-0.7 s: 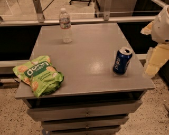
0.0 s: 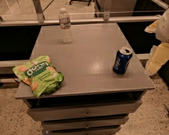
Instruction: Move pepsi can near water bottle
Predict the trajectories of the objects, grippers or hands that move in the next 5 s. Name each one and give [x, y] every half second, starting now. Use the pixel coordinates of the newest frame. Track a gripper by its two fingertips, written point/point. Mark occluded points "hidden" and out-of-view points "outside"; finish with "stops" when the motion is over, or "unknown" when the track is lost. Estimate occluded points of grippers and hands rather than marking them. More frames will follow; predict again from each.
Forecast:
blue pepsi can: [123, 61] [123, 61] [123, 61] [123, 61] [122, 60] [121, 59] [119, 56] [116, 54] [105, 49] [90, 42] [82, 36]
robot gripper: [148, 74]/[145, 30] [146, 69]/[151, 32] [141, 69]/[148, 37] [133, 72]/[142, 44] [125, 70]/[132, 51] [119, 66]/[124, 55] [116, 63]/[121, 52] [113, 61]/[119, 50] [102, 55]/[107, 46] [87, 48]/[93, 39] [79, 41]/[84, 32]

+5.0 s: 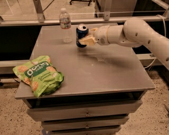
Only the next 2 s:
blue pepsi can: [82, 36] [78, 34] [76, 34] [75, 35] [74, 35]
robot gripper: [79, 41]/[84, 32] [76, 40]/[80, 31] [74, 41]/[81, 30] [73, 45]/[83, 28] [72, 48]/[85, 26]

